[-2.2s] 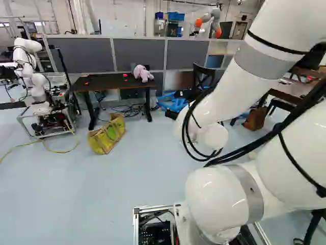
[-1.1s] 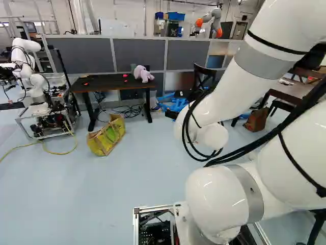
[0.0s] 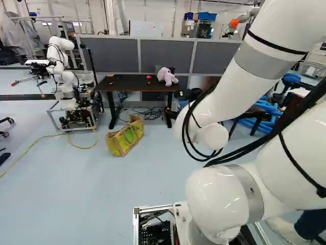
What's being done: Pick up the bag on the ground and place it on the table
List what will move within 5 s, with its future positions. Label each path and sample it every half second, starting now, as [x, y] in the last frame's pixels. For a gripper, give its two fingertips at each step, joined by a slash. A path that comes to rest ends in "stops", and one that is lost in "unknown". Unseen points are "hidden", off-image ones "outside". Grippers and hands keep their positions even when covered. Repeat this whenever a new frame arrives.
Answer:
yellow and tan tote bag: [125, 136] [131, 140] [137, 144] [147, 148] [151, 154] [156, 159] [157, 161] stops
robot's right gripper: [169, 110]/[191, 109] [169, 110]/[191, 109] [169, 110]/[191, 109] [169, 110]/[191, 109] [169, 110]/[191, 109] [169, 110]/[191, 109] [167, 109]/[189, 108] [166, 107]/[187, 106] [164, 110]/[184, 110] [162, 114]/[181, 114] [161, 117]/[178, 119]

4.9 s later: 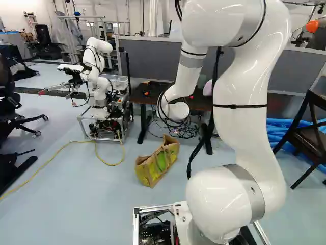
robot's right gripper: [161, 117]/[179, 118] [158, 120]/[175, 122] [156, 123]/[172, 126] [154, 126]/[169, 130] [152, 129]/[167, 135] [152, 133]/[166, 139] [153, 134]/[164, 143] [152, 138]/[163, 147] [152, 142]/[162, 151] [150, 147]/[161, 156] [151, 151]/[161, 161]

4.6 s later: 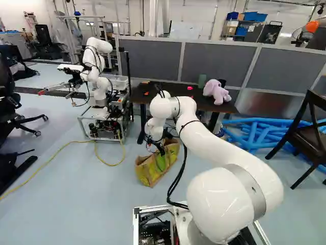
yellow and tan tote bag: [157, 161] [157, 161] [157, 162] [157, 162] [158, 162] [158, 164] [160, 166] [163, 167] [164, 165] [164, 164] [164, 162]
robot's right gripper: [150, 148]/[161, 157] [151, 152]/[162, 161] [152, 153]/[162, 163] [155, 158]/[158, 160] [156, 158]/[157, 159] [157, 160]/[157, 160] [159, 162]/[159, 162] [162, 162]/[162, 162] [163, 160]/[164, 160] [164, 158]/[164, 158] [164, 156]/[165, 156]

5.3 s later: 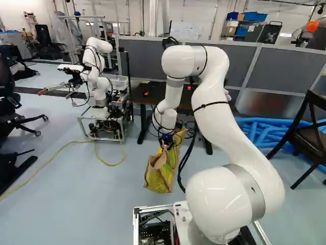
yellow and tan tote bag: [165, 162] [165, 161] [167, 159] [169, 157] [172, 155] [174, 153] [175, 149] [176, 146] [178, 141] [179, 137] [181, 132]
robot's right gripper: [165, 155]/[165, 155] [165, 154]/[166, 154] [167, 153]/[168, 153] [170, 151]/[171, 151] [173, 148]/[173, 148] [174, 143]/[175, 144] [175, 140]/[176, 140] [176, 137]/[177, 137] [178, 133]/[179, 133] [180, 128]/[180, 128] [182, 123]/[183, 123]

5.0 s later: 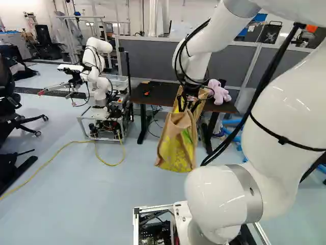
yellow and tan tote bag: [181, 133] [184, 126] [188, 121] [191, 116] [193, 112] stops
robot's right gripper: [182, 123]/[183, 123] [185, 117]/[186, 117] [189, 112]/[190, 112] [193, 106]/[194, 107] [195, 100]/[196, 100] stops

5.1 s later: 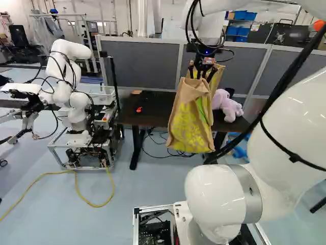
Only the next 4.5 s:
yellow and tan tote bag: [194, 110] [195, 109] [195, 109] [195, 109] [194, 109] [193, 107] [190, 103] [188, 101] [186, 102] [185, 104]
robot's right gripper: [196, 99]/[197, 99] [196, 99]/[197, 99] [196, 99]/[197, 99] [196, 99]/[197, 99] [196, 99]/[197, 99] [194, 98]/[195, 98] [192, 94]/[193, 94] [190, 92]/[190, 92] [187, 95]/[188, 95] [184, 98]/[185, 98]

